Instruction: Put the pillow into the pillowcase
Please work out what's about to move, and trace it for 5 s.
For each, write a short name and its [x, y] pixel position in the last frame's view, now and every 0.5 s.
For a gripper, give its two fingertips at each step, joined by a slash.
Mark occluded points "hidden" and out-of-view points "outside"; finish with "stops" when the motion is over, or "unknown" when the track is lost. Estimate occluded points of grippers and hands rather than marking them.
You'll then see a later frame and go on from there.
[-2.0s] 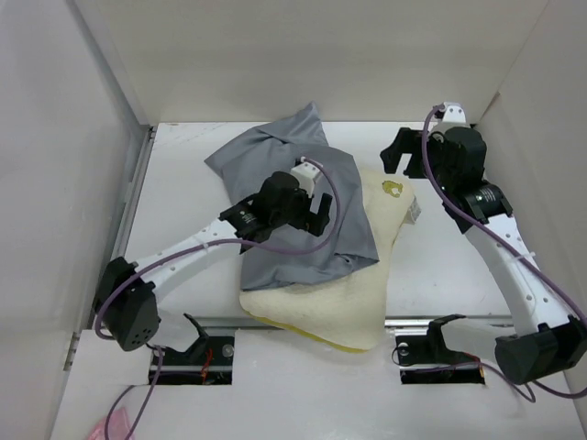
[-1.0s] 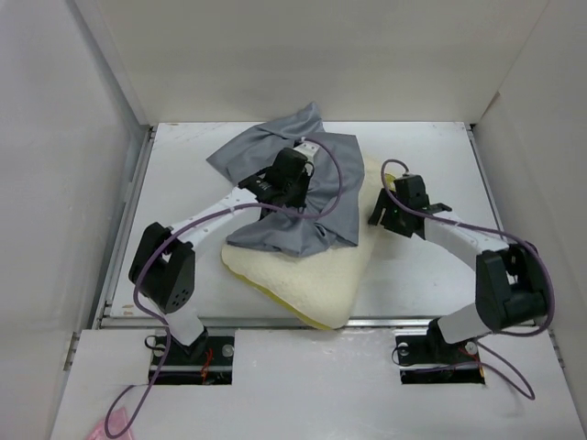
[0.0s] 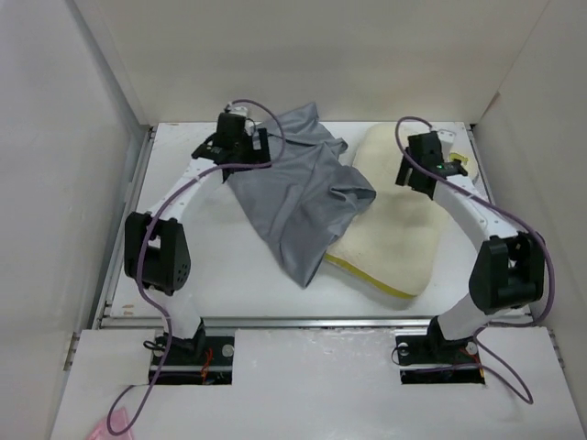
cream pillow with yellow edge: [393, 209] [393, 209] [393, 209] [393, 209] [393, 209] [393, 209] [393, 209] [392, 209] [389, 211] [384, 226] [366, 241]
gray pillowcase: [297, 186] [297, 186] [292, 188] [239, 181] [215, 190] [211, 191] [209, 190] [207, 188] [206, 187] [203, 188] [198, 189]
robot's left gripper: [237, 165]/[268, 162] [218, 174]/[244, 165] [225, 174]/[226, 173] [133, 183]/[138, 178] [213, 162]/[245, 157] [295, 177]/[317, 185] [303, 181]/[304, 181] [297, 149]/[299, 149] [292, 152]/[294, 153] [285, 152]/[287, 152] [293, 154]/[294, 155]
robot's right gripper: [411, 181]/[442, 189] [353, 186]/[382, 187] [349, 180]/[349, 180] [310, 134]/[311, 134] [331, 154]/[360, 153] [398, 176]/[427, 185] [407, 176]/[436, 187] [387, 164]/[411, 175] [385, 166]/[385, 166] [360, 191]/[360, 191] [330, 203]/[330, 203]

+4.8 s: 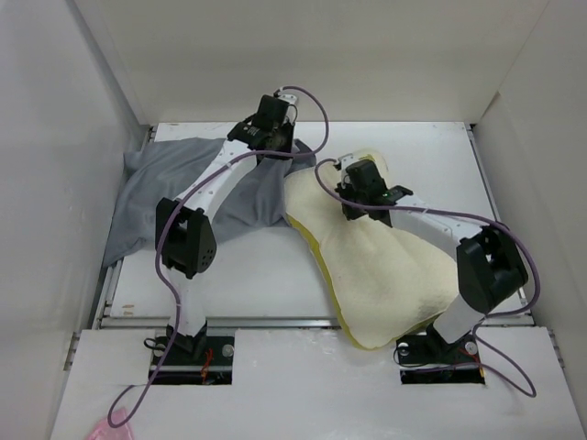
cream pillow with yellow edge: [370, 249] [359, 227] [352, 229] [350, 244] [350, 244] [349, 244] [347, 253] [344, 257] [342, 255] [341, 251] [341, 249]
gray pillowcase: [200, 189] [195, 189] [197, 195] [204, 204] [204, 205] [201, 205] [199, 207] [199, 207] [201, 203] [209, 192] [214, 187]
robot's left gripper: [288, 154]/[290, 154] [294, 159]/[296, 159] [299, 164]/[301, 164] [254, 176]/[286, 175] [258, 150]/[287, 150] [277, 164]/[278, 164] [295, 144]/[297, 144] [299, 143]/[300, 144] [311, 152]/[312, 152] [322, 166]/[352, 174] [262, 198]/[297, 198]
robot's right gripper: [343, 210]/[343, 210] [329, 183]/[329, 183] [312, 187]/[312, 187] [304, 214]/[327, 203] [332, 167]/[356, 164] [317, 167]/[320, 167] [298, 181]/[298, 181] [299, 187]/[299, 187] [292, 173]/[292, 173] [314, 152]/[323, 155] [350, 170]/[374, 171]

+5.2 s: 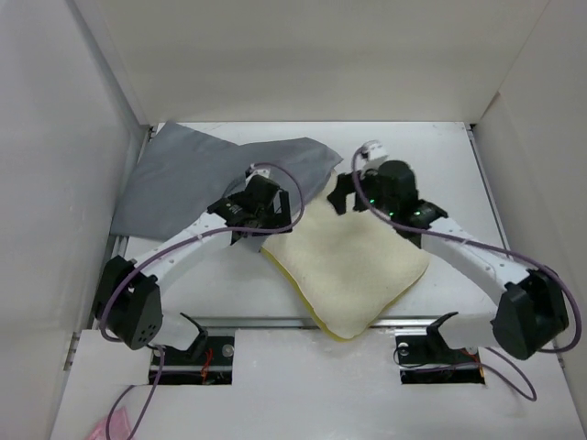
cream pillow with yellow edge: [341, 249] [339, 248] [324, 232] [330, 232] [336, 235] [335, 237] [335, 237] [334, 238] [331, 238] [327, 242] [330, 249]
gray pillowcase: [216, 185] [216, 185] [203, 186] [206, 186] [212, 183] [216, 176] [216, 176] [215, 176] [215, 176] [236, 172] [241, 174]
robot's left gripper: [254, 229]/[287, 226] [260, 240]/[272, 238] [264, 237]/[266, 236] [281, 239]/[283, 239] [288, 251]/[314, 253] [278, 158]/[310, 159] [303, 149]/[333, 159] [316, 156]/[325, 160] [324, 150]/[325, 151] [356, 165]/[357, 165] [343, 226]/[345, 227]
robot's right gripper: [327, 198]/[353, 188] [303, 254]/[323, 236] [302, 229]/[302, 229] [300, 209]/[300, 209] [312, 215]/[312, 215] [331, 181]/[352, 179] [343, 186]/[363, 185] [341, 181]/[342, 181] [339, 184]/[339, 184] [330, 173]/[330, 173] [343, 186]/[343, 186]

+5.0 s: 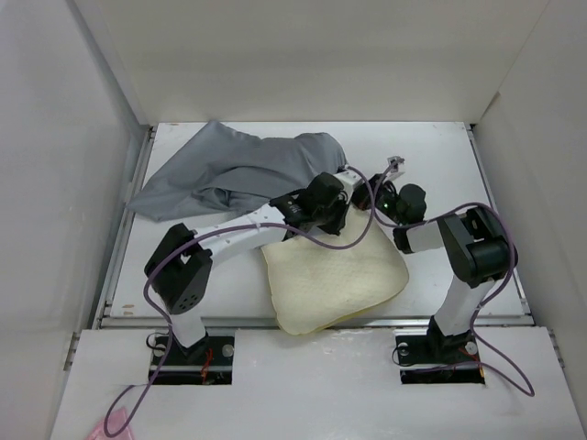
cream pillow with yellow edge: [330, 249] [331, 246] [331, 246] [331, 240] [337, 231] [338, 230] [337, 213] [317, 193] [308, 205] [304, 210] [293, 220]
gray pillowcase: [240, 174] [243, 176] [244, 177] [244, 176] [244, 173] [252, 170] [247, 169] [205, 186] [205, 183] [227, 175] [278, 157]
robot's left gripper: [344, 225]/[345, 226] [278, 215]/[312, 214] [239, 266]/[268, 253] [240, 256]/[267, 244] [246, 233]/[273, 226] [265, 206]/[266, 205] [281, 215]/[282, 215] [275, 237]/[300, 239] [249, 217]/[280, 208] [251, 203]/[279, 194] [263, 183]/[296, 180]
robot's right gripper: [342, 185]/[342, 185] [366, 167]/[389, 171] [295, 259]/[315, 241] [302, 237]/[302, 237] [312, 223]/[312, 223] [315, 221]/[315, 221] [322, 198]/[322, 198] [300, 197]/[302, 197] [314, 162]/[339, 160] [326, 204]/[344, 202] [319, 245]/[337, 234]

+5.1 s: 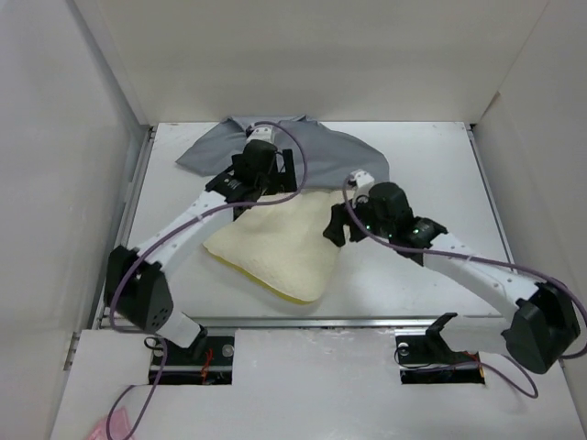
cream pillow with yellow edge: [292, 222] [291, 221] [290, 219] [286, 214] [287, 210] [301, 194] [323, 169] [328, 163] [328, 163] [330, 173] [328, 177]
gray pillowcase: [286, 154] [285, 154] [281, 151] [276, 149] [273, 147] [311, 153] [384, 167] [401, 170] [401, 170] [398, 170] [387, 175]
robot's left gripper: [259, 182]/[293, 181] [335, 211]/[364, 227] [341, 209]/[343, 210] [330, 195]/[331, 195] [327, 194]/[329, 194] [339, 159]/[341, 159] [327, 179]/[359, 182] [275, 162]/[307, 158] [282, 166]/[295, 165] [299, 177]/[301, 177] [312, 162]/[313, 162]
robot's right gripper: [324, 232]/[344, 222] [396, 189]/[419, 198] [388, 193]/[409, 201] [368, 186]/[387, 190] [373, 167]/[373, 167] [342, 188]/[342, 188] [342, 213]/[354, 210] [358, 199]/[380, 196] [354, 184]/[366, 183] [340, 180]/[340, 180] [309, 162]/[309, 162]

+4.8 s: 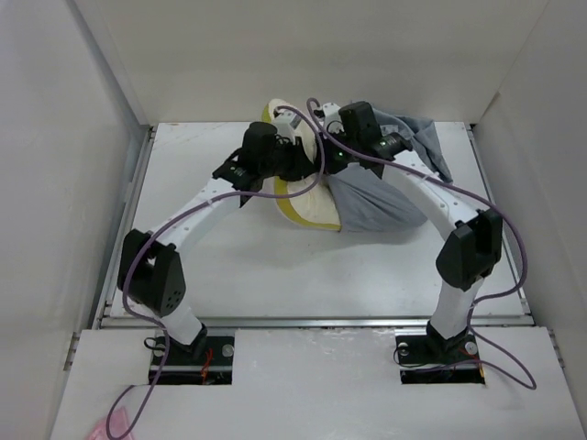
cream pillow with yellow edge: [327, 170] [330, 189] [335, 206] [332, 205] [334, 200] [360, 150] [358, 149] [357, 152] [350, 168] [342, 178] [330, 183]
gray pillowcase: [387, 172] [387, 179] [400, 181] [402, 181] [403, 181] [421, 181] [416, 186] [415, 186] [412, 182] [402, 180] [398, 183]
robot's left gripper: [315, 168]/[316, 169] [313, 191]/[315, 191] [287, 218]/[313, 216] [224, 219]/[253, 202] [219, 225]/[247, 207] [281, 215]/[304, 207] [337, 189]/[357, 188] [354, 185]/[355, 185] [327, 185]/[328, 185] [309, 196]/[310, 196] [305, 197]/[306, 197]
robot's right gripper: [312, 168]/[312, 168] [316, 162]/[316, 162] [300, 214]/[319, 205] [279, 210]/[304, 193] [296, 207]/[297, 207] [339, 135]/[340, 135] [338, 130]/[339, 129] [340, 133]/[340, 133] [340, 167]/[341, 166] [347, 169]/[348, 169] [340, 169]/[371, 158]

